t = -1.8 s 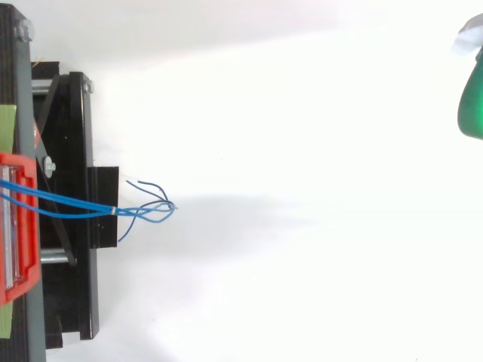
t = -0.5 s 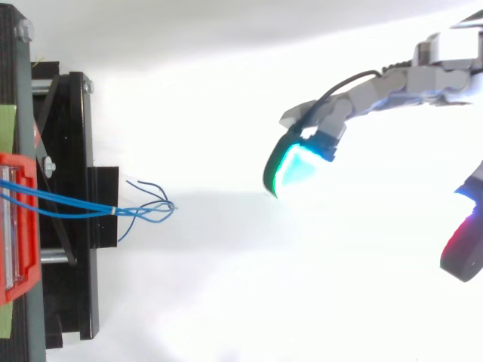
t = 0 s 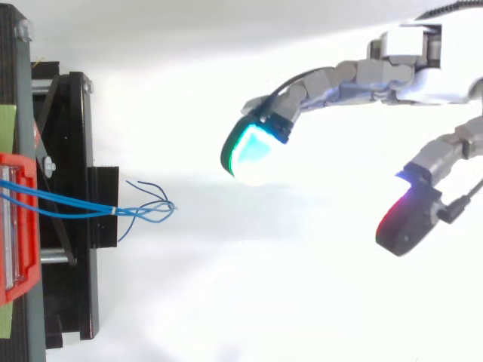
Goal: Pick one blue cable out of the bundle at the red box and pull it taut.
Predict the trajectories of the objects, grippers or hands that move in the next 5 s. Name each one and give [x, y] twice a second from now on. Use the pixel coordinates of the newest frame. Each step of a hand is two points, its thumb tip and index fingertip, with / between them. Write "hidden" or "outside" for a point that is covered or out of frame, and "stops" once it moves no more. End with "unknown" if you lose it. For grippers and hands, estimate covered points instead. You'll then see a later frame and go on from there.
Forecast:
robot hand with glowing fingertips: [375, 243]/[243, 177] [280, 209]/[186, 165] [255, 209]/[161, 164] [210, 230]/[127, 189] [156, 269]/[96, 235] [140, 276]/[93, 245] [139, 253]/[94, 224] [139, 231]/[98, 203] [137, 239]/[99, 210] [132, 242]/[100, 218] [131, 243]/[103, 221]

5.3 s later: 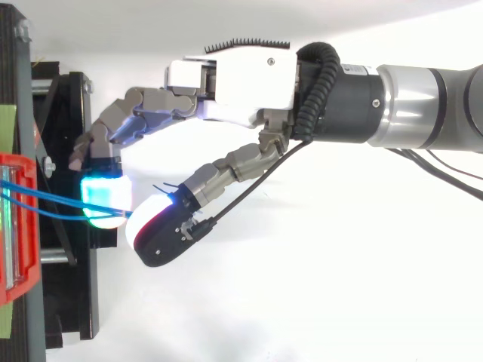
single blue cable: [123, 213] [128, 209] [130, 206] [135, 204] [142, 202] [139, 201] [136, 200] [134, 197] [134, 195] [131, 185] [131, 185]
taped pair of blue cables: [121, 214] [125, 211] [127, 208] [132, 207] [137, 205] [134, 215] [132, 224] stops
robot hand with glowing fingertips: [137, 251]/[107, 222] [135, 249]/[116, 222] [146, 245]/[131, 218] [166, 243]/[151, 214] [186, 242]/[168, 211] [178, 232]/[163, 207] [170, 227]/[159, 206] [163, 223]/[155, 204] [162, 222]/[154, 203] [157, 212]/[153, 203] [158, 215]/[154, 203]

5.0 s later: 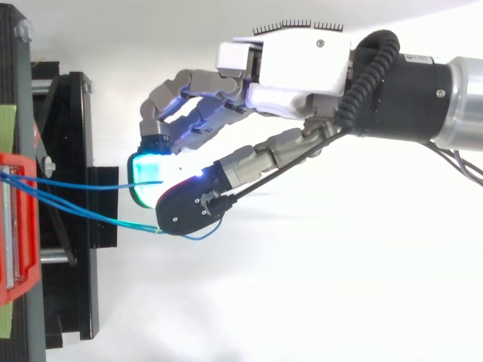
single blue cable: [131, 185] [140, 181] [149, 178] [149, 180] [149, 181] [152, 183] [155, 184] [158, 179] [162, 148] [166, 117] [168, 104]
taped pair of blue cables: [128, 225] [134, 223] [139, 221] [139, 223] [139, 224] [138, 224] [137, 223] [132, 225] [114, 241] [96, 257] [86, 260]
robot hand with glowing fingertips: [158, 215]/[154, 203] [176, 211]/[172, 197] [194, 207]/[189, 192] [193, 209]/[189, 193] [193, 211]/[188, 195] [200, 211]/[196, 195] [210, 209]/[207, 194] [222, 207]/[218, 193] [239, 206]/[232, 192] [256, 205]/[246, 192] [263, 205]/[252, 192]

